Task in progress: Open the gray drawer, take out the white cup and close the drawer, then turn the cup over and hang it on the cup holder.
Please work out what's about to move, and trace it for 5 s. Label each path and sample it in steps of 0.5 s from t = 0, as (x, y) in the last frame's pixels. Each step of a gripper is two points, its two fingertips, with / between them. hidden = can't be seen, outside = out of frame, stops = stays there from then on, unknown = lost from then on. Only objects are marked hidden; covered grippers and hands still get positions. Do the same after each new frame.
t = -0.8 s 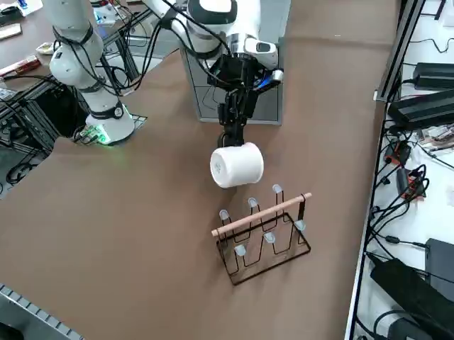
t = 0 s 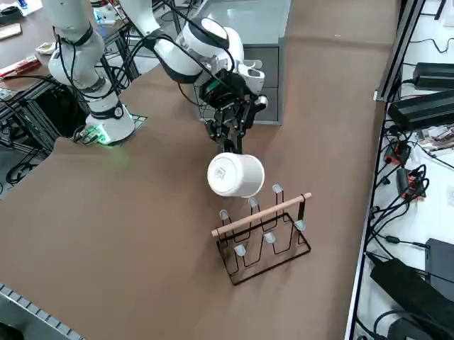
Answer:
white cup: (236, 175) (238, 173) (240, 171) (243, 175) (245, 180) (250, 181) (255, 181) (255, 184) (253, 189) (252, 196) (253, 204)
gripper: (236, 154)/(229, 156) (240, 153)/(233, 156) (242, 152)/(235, 154) (241, 157)/(233, 159) (246, 161)/(239, 163) (252, 162)/(245, 164) (256, 164)/(248, 165) (256, 166)/(249, 167) (254, 172)/(247, 174) (253, 178)/(245, 179) (261, 176)/(239, 180)

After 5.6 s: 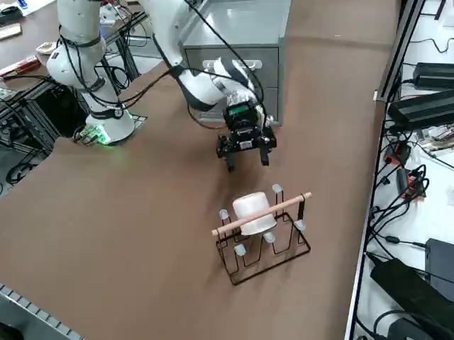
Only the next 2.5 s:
gripper: (267, 164)/(231, 171) (256, 135)/(221, 139) (230, 114)/(209, 112) (209, 96)/(204, 86) (204, 64)/(215, 49) (196, 38)/(211, 21)

